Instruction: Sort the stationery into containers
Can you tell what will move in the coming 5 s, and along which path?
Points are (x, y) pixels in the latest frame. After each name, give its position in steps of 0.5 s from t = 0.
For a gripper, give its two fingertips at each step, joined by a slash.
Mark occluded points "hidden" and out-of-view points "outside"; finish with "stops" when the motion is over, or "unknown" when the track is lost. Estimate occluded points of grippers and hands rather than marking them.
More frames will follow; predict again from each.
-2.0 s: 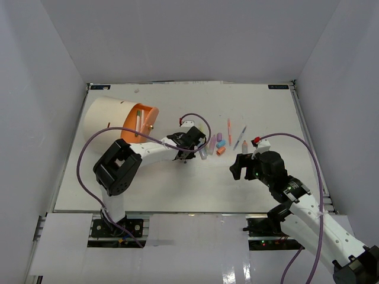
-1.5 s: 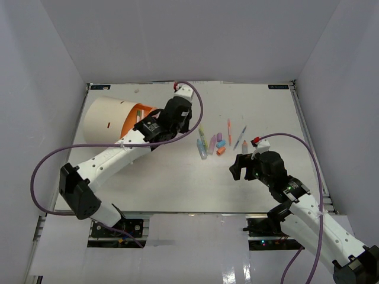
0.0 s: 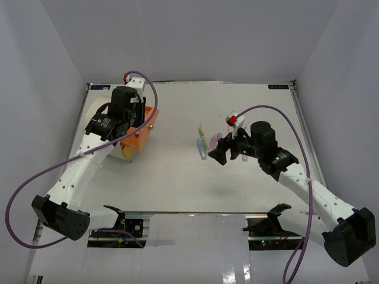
orange drawer: (140, 127) (140, 127) (140, 127) (140, 127) (136, 126) (132, 124) stops
robot's left gripper: (134, 115)/(142, 117) (116, 99)/(137, 97) (87, 94)/(105, 85) (88, 95)/(106, 87) (93, 102)/(110, 93) (93, 101)/(110, 93) (93, 101)/(110, 93) (92, 101)/(110, 93) (89, 99)/(107, 90) (87, 97)/(105, 89) (87, 96)/(106, 88)
robot's right gripper: (209, 153)/(220, 141) (181, 127)/(191, 113) (160, 131)/(169, 115) (150, 131)/(157, 116) (142, 130)/(149, 117) (134, 131)/(140, 117) (131, 130)/(137, 117) (136, 134)/(144, 121) (137, 132)/(145, 119) (138, 135)/(145, 124) (138, 136)/(145, 126)

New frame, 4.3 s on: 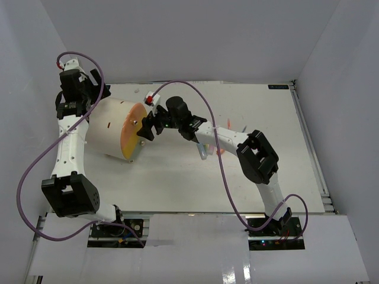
yellow drawer: (133, 135) (133, 135) (133, 135) (133, 135) (134, 135) (139, 136) (144, 136) stops
robot's left gripper: (87, 96)/(106, 88) (87, 96)/(106, 88) (88, 97)/(107, 89) (92, 99)/(111, 92) (95, 103)/(114, 96) (96, 103)/(115, 97) (95, 103)/(114, 96) (95, 103)/(114, 96) (94, 99)/(113, 92) (103, 115)/(125, 112) (101, 125)/(124, 123)
robot's right gripper: (137, 133)/(145, 121) (138, 137)/(146, 126) (138, 136)/(143, 129) (138, 135)/(142, 129) (138, 134)/(140, 132) (148, 138)/(150, 135) (158, 141)/(160, 138) (161, 142)/(165, 136) (178, 131)/(190, 122) (232, 124)/(246, 125) (235, 133)/(244, 135)

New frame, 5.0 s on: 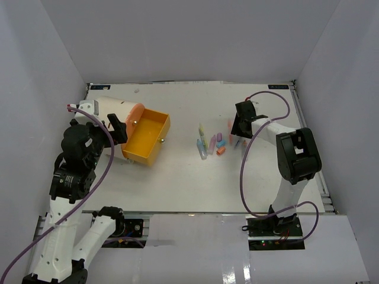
thin blue pen: (240, 138) (240, 138) (209, 126) (173, 120) (148, 125) (137, 139) (131, 139) stops
thin orange pen: (229, 132) (229, 132) (229, 132) (229, 132) (229, 132) hidden (229, 132) (229, 132) (233, 132) (203, 120) (152, 125)
robot's left gripper: (102, 126)/(124, 123) (103, 127)/(126, 125) (105, 127)/(127, 125) (105, 128)/(127, 125) stops
robot's right gripper: (236, 133)/(244, 135) (241, 135)/(242, 136) (227, 114)/(228, 114) (163, 114)/(164, 114) (147, 119)/(153, 121) (163, 114)/(178, 114) (222, 117)/(235, 118) (224, 132)/(233, 132) (232, 133)/(233, 133) (204, 118)/(205, 118) (147, 120)/(151, 120)

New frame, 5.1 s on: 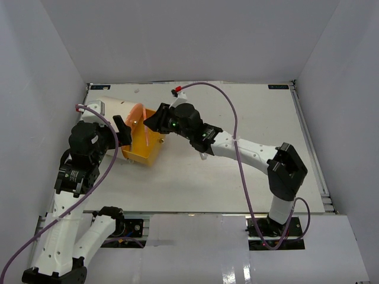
thin orange pen: (146, 126) (134, 139) stops
thin yellow pen: hidden hidden hidden (205, 137) (200, 137) (172, 137) (145, 137) (135, 140) stops
robot's right gripper: (145, 121)/(150, 121) (161, 115)/(172, 115) (202, 124)/(209, 123) (204, 138)/(208, 137) (206, 137)/(207, 137) (186, 107)/(188, 107) (145, 129)/(150, 129) (167, 120)/(175, 118) (200, 133)/(204, 131) (202, 145)/(205, 143) (203, 144)/(204, 144)

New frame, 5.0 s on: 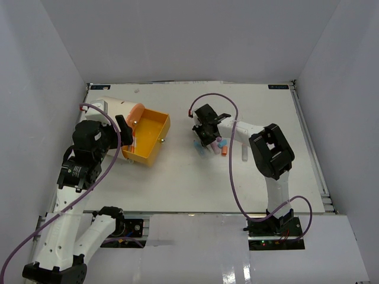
yellow drawer: (146, 137) (146, 137) (146, 137) (146, 137) (146, 137) (146, 137) (144, 136) (140, 136) (137, 135) (134, 135) (134, 135)
thin green pen: (202, 141) (191, 117) (160, 129) (138, 141) (139, 141) (139, 141) (136, 140) hidden hidden hidden hidden
robot's left gripper: (109, 131)/(131, 128) (109, 129)/(131, 126) (108, 125)/(130, 122) (108, 121)/(130, 117) (114, 114)/(135, 110) (116, 114)/(136, 110) (117, 115)/(137, 111) (118, 116)/(138, 112) stops
robot's right gripper: (203, 144)/(204, 144) (195, 123)/(196, 123) (149, 129)/(152, 130) (152, 130)/(158, 129) (172, 139)/(177, 134) (168, 148)/(172, 144) (156, 144)/(160, 139) (147, 141)/(150, 137) (141, 139)/(144, 134) (135, 137)/(140, 131) (134, 137)/(139, 130)

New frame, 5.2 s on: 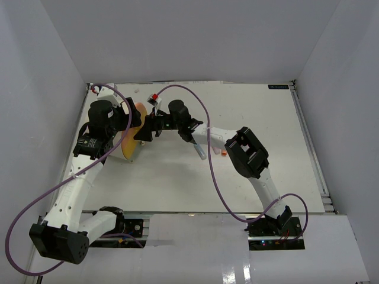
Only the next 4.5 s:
grey-green drawer: (139, 143) (139, 143) (139, 143) (139, 143) (139, 143) (145, 143) (151, 144) (154, 145) stops
robot's left gripper: (120, 117)/(140, 113) (120, 117)/(140, 113) (120, 117)/(139, 114) (120, 117)/(139, 114) (120, 117)/(139, 114) (119, 118)/(139, 114) (118, 118)/(138, 114) (118, 118)/(138, 114) (116, 115)/(136, 111) (109, 106)/(131, 102)
robot's right gripper: (134, 137)/(140, 130) (144, 141)/(151, 133) (143, 142)/(150, 137) (141, 143)/(146, 140) (141, 143)/(143, 142) (151, 145)/(153, 144) (163, 148)/(165, 147) (168, 150)/(171, 148) (175, 139)/(184, 133) (217, 128)/(235, 126)

